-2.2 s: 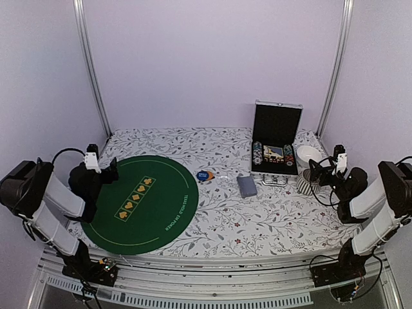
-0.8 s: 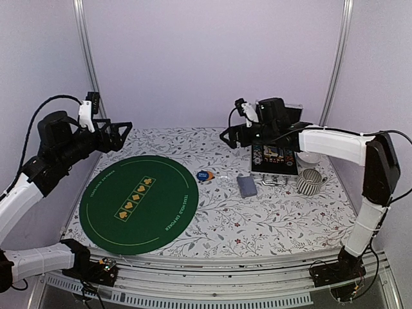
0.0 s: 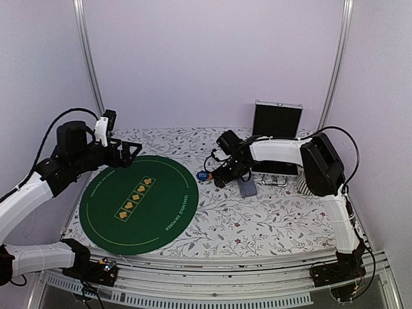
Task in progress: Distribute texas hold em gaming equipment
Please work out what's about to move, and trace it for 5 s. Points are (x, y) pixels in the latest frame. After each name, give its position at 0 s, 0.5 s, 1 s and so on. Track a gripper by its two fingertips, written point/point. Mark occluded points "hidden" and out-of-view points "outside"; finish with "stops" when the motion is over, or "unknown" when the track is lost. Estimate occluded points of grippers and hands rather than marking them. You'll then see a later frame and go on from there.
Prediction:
clear round dealer button: (223, 178) hidden hidden hidden hidden hidden (162, 167) (145, 172) (113, 181) (108, 185) (107, 186)
robot's left gripper: (123, 141)/(142, 146) (122, 141)/(142, 146) (125, 141)/(144, 145) (154, 157)/(159, 158) (168, 170)/(171, 172) (170, 174)/(172, 176) (171, 173)/(171, 173) (128, 155)/(129, 154) (106, 180)/(107, 179) (105, 185)/(106, 183) (94, 191)/(103, 173)
robot's right gripper: (216, 185)/(232, 176) (217, 185)/(227, 178) (212, 185)/(222, 176) (179, 183)/(187, 167) (169, 183)/(176, 165) (167, 182)/(174, 163) (167, 183)/(178, 158) (212, 160)/(233, 136) (238, 168)/(257, 152) (238, 175)/(256, 159) (236, 173)/(252, 156)

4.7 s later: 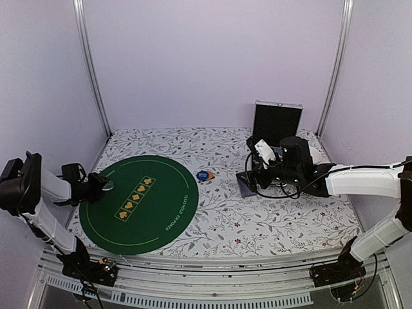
blue small blind button: (203, 176) (203, 176) (203, 176) (203, 176) (203, 176) (203, 176) (201, 175) (201, 174) (190, 177) (178, 181) (163, 193)
robot's left gripper: (103, 190)/(108, 179) (78, 180)/(91, 162) (94, 153)/(112, 142) (161, 152)/(169, 147) (184, 162)/(190, 158) (193, 173)/(199, 168) (197, 173)/(201, 170) (201, 173)/(201, 172) (198, 177)/(198, 177) (185, 169)/(185, 169) (157, 193)/(157, 193)
robot's right gripper: (237, 175)/(254, 158) (230, 156)/(248, 143) (201, 160)/(217, 153) (204, 163)/(213, 160) (208, 173)/(216, 172) (211, 173)/(216, 172) (208, 175)/(212, 175) (208, 175)/(212, 175) (208, 175)/(212, 175) (209, 165)/(214, 165) (227, 159)/(236, 158)

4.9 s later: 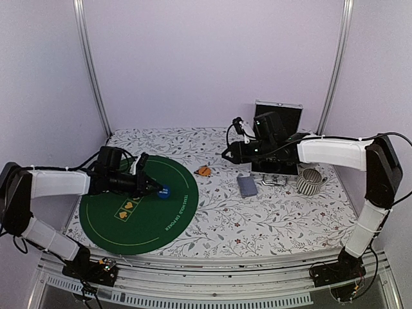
blue small blind button: (164, 192) (160, 196) (161, 205) (164, 213) stops
orange big blind button: (204, 171) (204, 171) (204, 171) (204, 171) (204, 171) (204, 171) (204, 171) (205, 170) (211, 165) (208, 159) (200, 164)
robot's left gripper: (162, 188)/(162, 188) (152, 197)/(152, 197) (161, 202)/(162, 202) (161, 211)/(165, 209) (147, 185)/(157, 183) (174, 166)/(179, 166) (195, 173)/(198, 173) (199, 173)/(201, 173) (194, 175)/(197, 175) (188, 157)/(192, 159) (198, 160)/(198, 163)
robot's right gripper: (222, 156)/(230, 155) (231, 171)/(241, 168) (239, 170)/(250, 167) (231, 178)/(242, 174) (209, 162)/(221, 157) (212, 162)/(219, 163) (206, 169)/(210, 170) (205, 170)/(208, 171) (211, 172)/(211, 172) (214, 158)/(214, 158) (200, 168)/(200, 167)

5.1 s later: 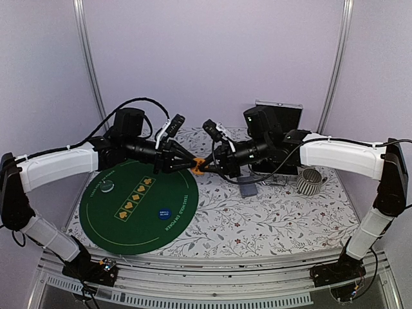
orange big blind button: (198, 166) (199, 162) (179, 151) (165, 160) (161, 170) (161, 171) (161, 171) (161, 171) (162, 171) (165, 169) (165, 168)
robot's left gripper: (198, 161)/(198, 164) (198, 164)/(198, 164) (163, 143)/(163, 143) (159, 158)/(159, 158) (161, 168)/(161, 168) (155, 169)/(161, 166) (146, 157)/(155, 155) (144, 162)/(155, 163) (152, 176)/(161, 177) (160, 172)/(166, 173) (158, 171)/(164, 172)
robot's right gripper: (200, 168)/(200, 167) (200, 168)/(201, 165) (211, 165)/(224, 150) (214, 166)/(229, 153) (214, 167)/(230, 155) (215, 169)/(230, 156) (221, 164)/(240, 153) (240, 161)/(261, 153) (243, 169)/(265, 162) (239, 177)/(261, 169) (245, 171)/(267, 165)

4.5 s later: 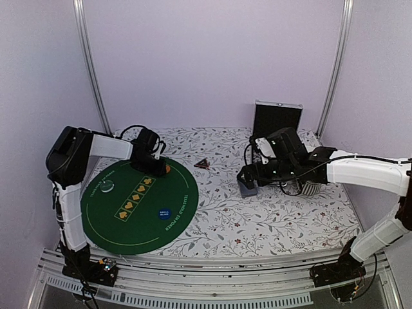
robot's left gripper: (160, 171)/(166, 172) (157, 172)/(164, 173) (146, 159)/(157, 160) (125, 150)/(146, 153) (122, 157)/(141, 160) (123, 156)/(142, 158) (123, 157)/(142, 159) (125, 158)/(144, 160) stops
robot's right gripper: (239, 177)/(261, 170) (247, 169)/(269, 163) (257, 143)/(276, 133) (259, 157)/(262, 134) (261, 161)/(260, 145) (259, 163)/(259, 152) (258, 164)/(257, 154) (257, 165)/(257, 155) (255, 162)/(255, 149) (256, 165)/(255, 154) (256, 167)/(255, 156)

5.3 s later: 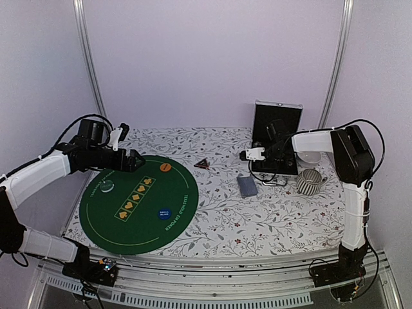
robot's left gripper: (127, 159)/(145, 161) (127, 159)/(145, 161) (127, 159)/(145, 161) (127, 159)/(145, 161) (127, 159)/(145, 161) (128, 158)/(145, 161) (150, 145)/(163, 166) (187, 171)/(194, 204) (195, 176)/(199, 196) (195, 180)/(198, 192) (175, 190)/(181, 198)
robot's right gripper: (257, 167)/(256, 156) (259, 166)/(258, 154) (258, 167)/(257, 156) (257, 167)/(257, 157) (258, 164)/(257, 161) (258, 142)/(258, 140) (219, 121)/(221, 120) (192, 183)/(194, 184) (186, 188)/(188, 188) (186, 188)/(188, 189) (201, 180)/(216, 185)

